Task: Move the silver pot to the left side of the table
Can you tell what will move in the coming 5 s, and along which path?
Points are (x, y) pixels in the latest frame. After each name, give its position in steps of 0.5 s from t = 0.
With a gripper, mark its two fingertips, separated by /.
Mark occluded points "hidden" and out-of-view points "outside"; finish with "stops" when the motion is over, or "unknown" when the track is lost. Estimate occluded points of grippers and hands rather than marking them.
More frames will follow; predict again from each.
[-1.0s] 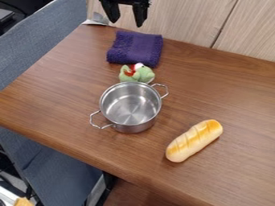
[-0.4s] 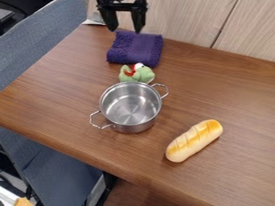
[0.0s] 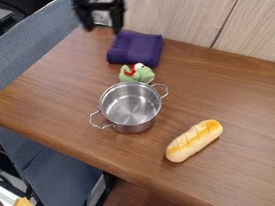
silver pot: (130, 107) (130, 107) (130, 107) (130, 107) (132, 109) (133, 113) (123, 95) (111, 72) (99, 49) (89, 42) (81, 45)
black robot gripper: (89, 31)/(117, 34) (73, 54)/(101, 59) (80, 77)/(108, 86) (90, 96)/(115, 107) (100, 107)/(112, 114) (104, 110)/(110, 115) (95, 93)/(101, 97) (85, 73)/(91, 75) (74, 52)/(80, 52) (65, 48)/(72, 46) (58, 53)/(64, 50)

